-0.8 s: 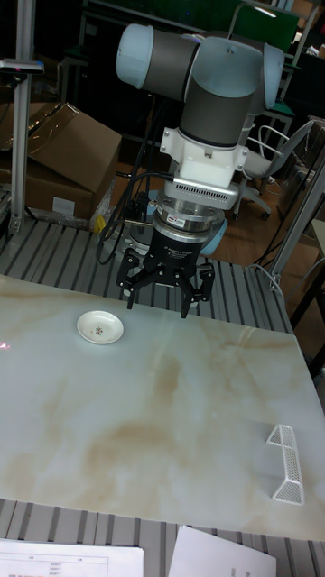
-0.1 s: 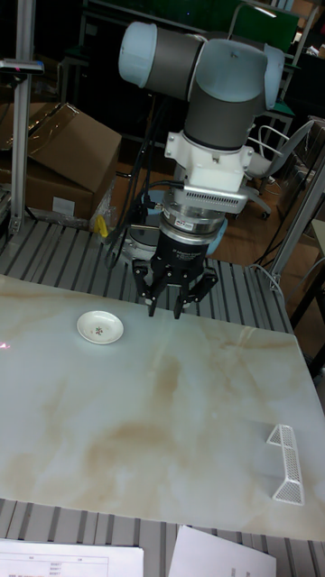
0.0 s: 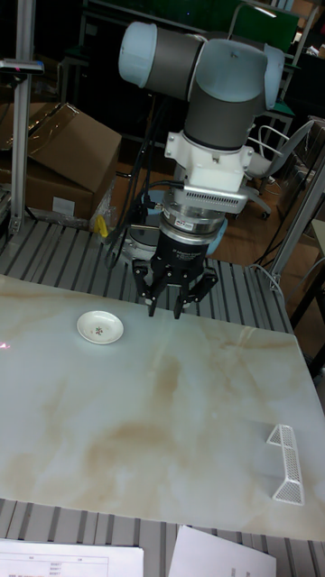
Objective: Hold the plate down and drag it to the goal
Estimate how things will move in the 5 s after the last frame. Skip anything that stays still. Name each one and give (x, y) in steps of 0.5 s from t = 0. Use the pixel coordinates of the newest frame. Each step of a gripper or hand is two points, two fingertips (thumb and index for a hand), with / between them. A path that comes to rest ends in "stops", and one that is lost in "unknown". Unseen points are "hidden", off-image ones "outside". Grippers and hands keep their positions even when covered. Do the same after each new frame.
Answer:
small white floral plate: (100, 328) (100, 328) (100, 328) (100, 328) (100, 328) (100, 328) (100, 328) (100, 328) (100, 328) (100, 328) (106, 330)
black two-finger gripper: (151, 316)/(177, 318) (145, 317)/(168, 319) (134, 317)/(158, 318) (110, 308)/(132, 310) (93, 307)/(114, 310) (81, 314)/(104, 315) (69, 320)/(93, 321) (66, 325)/(96, 325) (67, 328)/(97, 328) (72, 330)/(98, 331) (81, 331)/(99, 332)
human hand: outside outside outside outside outside outside outside (212, 345)/(210, 339) (192, 342)/(189, 336) (159, 339)/(155, 330) (137, 336)/(136, 329)

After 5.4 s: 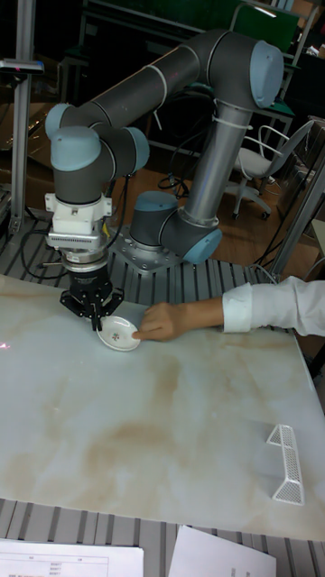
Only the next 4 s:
small white floral plate: (119, 334) (115, 336) (111, 339) (112, 341) (116, 344) (119, 346) stops
black two-finger gripper: (94, 330)/(100, 330) (91, 332)/(97, 332) (88, 333)/(93, 334) (83, 334)/(93, 334) (77, 335)/(93, 334) (74, 337)/(96, 336) (78, 345)/(105, 344) (80, 343)/(100, 342) (82, 339)/(94, 339)
human hand: (133, 336)/(140, 333) (128, 339)/(132, 335) (122, 342)/(121, 337) (140, 350)/(141, 344) (172, 362)/(178, 356) (198, 371)/(208, 366) (199, 372)/(209, 367) (190, 367)/(201, 362) (180, 361)/(191, 355)

